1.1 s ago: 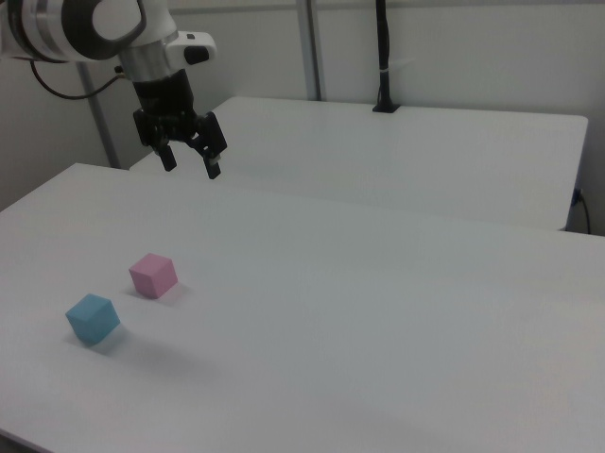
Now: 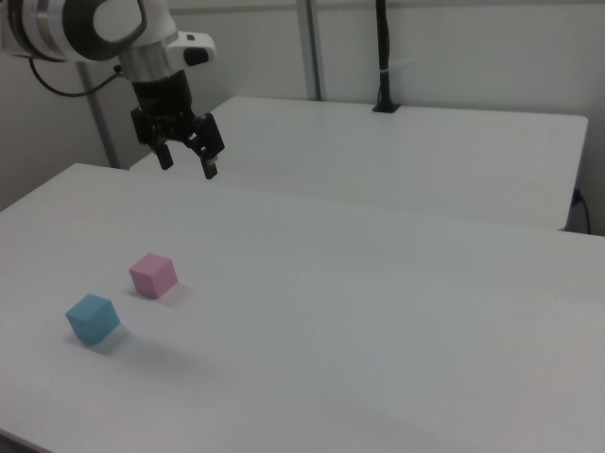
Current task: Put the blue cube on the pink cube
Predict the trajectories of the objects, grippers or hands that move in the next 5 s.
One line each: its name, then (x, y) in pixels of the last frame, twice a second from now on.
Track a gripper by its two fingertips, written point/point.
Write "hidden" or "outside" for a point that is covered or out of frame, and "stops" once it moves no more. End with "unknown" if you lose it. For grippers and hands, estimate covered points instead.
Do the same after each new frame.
blue cube: (93, 319) (93, 319) (93, 319) (93, 319) (93, 319) (95, 320) (94, 319) (98, 311) (119, 286) (140, 261) (154, 247)
black robot gripper: (166, 168)/(211, 177) (134, 208)/(179, 215) (102, 248)/(147, 253) (82, 279)/(124, 284) (77, 298)/(115, 306) (76, 305)/(104, 316) (78, 305)/(102, 317) (84, 298)/(108, 309) (105, 272)/(128, 284) (126, 247)/(148, 259) (137, 233)/(162, 244)

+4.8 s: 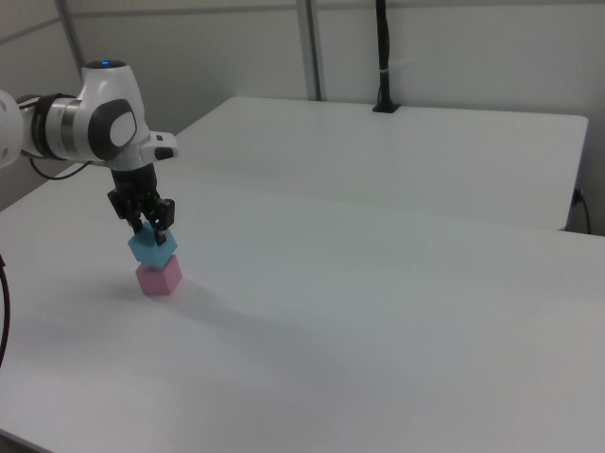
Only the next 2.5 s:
blue cube: (152, 245) (156, 250) (160, 254) stops
black robot gripper: (138, 231)/(161, 243) (134, 236)/(164, 245) (131, 241)/(168, 246) (123, 220)/(161, 226) (115, 197)/(153, 204) (131, 169)/(170, 178)

